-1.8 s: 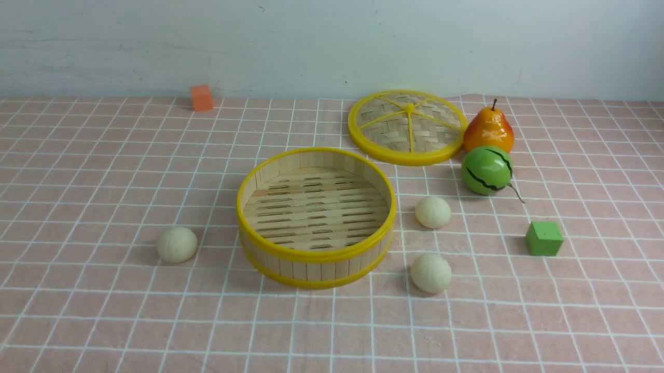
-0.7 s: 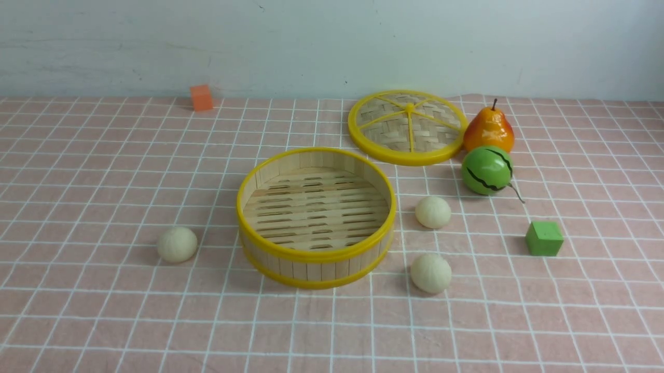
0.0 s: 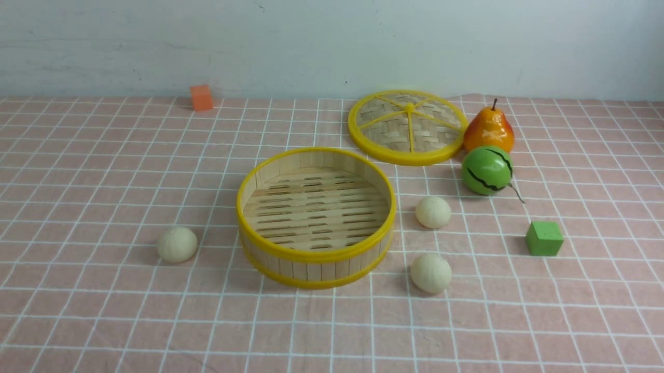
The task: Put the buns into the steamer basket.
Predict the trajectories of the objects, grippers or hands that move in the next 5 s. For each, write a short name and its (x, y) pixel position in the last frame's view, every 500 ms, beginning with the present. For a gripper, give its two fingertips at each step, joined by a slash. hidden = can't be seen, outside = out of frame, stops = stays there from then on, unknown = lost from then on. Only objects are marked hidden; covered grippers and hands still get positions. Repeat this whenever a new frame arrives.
white bun: (176, 245) (176, 245) (176, 245) (176, 245) (177, 245) (205, 192) (243, 176) (276, 206) stops
white bun: (433, 211) (433, 211) (433, 211) (433, 211) (433, 211) (433, 211) (433, 211) (433, 211) (433, 211) (388, 212) (343, 213)
robot's left gripper: outside outside (132, 194)/(132, 194) (149, 208)/(169, 206) (155, 241)/(194, 238) (176, 218)/(178, 218) (278, 201)/(283, 202) (248, 148)/(291, 148) (148, 190)/(162, 190) (30, 300)/(36, 301) outside
robot's right gripper: outside outside (653, 286)/(655, 286) (575, 315)/(577, 314) (565, 306)/(568, 305) (564, 305)/(567, 304) (561, 299)/(565, 297) (521, 262)/(540, 256) (423, 205)/(454, 198) (426, 211)/(436, 208) (367, 152)/(369, 151)

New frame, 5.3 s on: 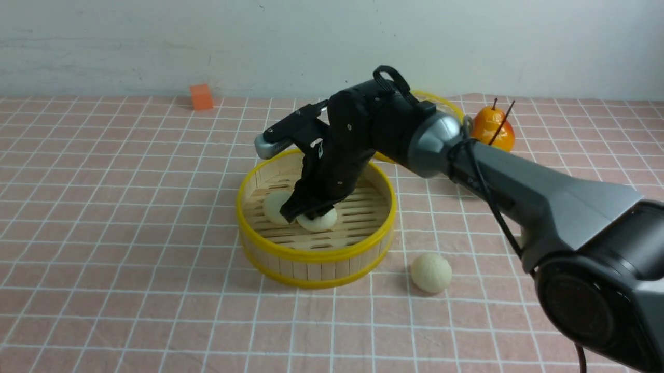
white bun: (431, 273) (431, 273) (431, 273) (395, 237) (350, 192) (354, 216) stops
robot's right gripper: (306, 211)/(317, 204) (334, 165)/(377, 143) (412, 267)/(441, 250) (431, 263)/(433, 261) (347, 184)/(349, 182) (342, 216)/(365, 185) (328, 175)/(338, 166) outside (554, 208)/(556, 207) (593, 354)/(596, 352) outside

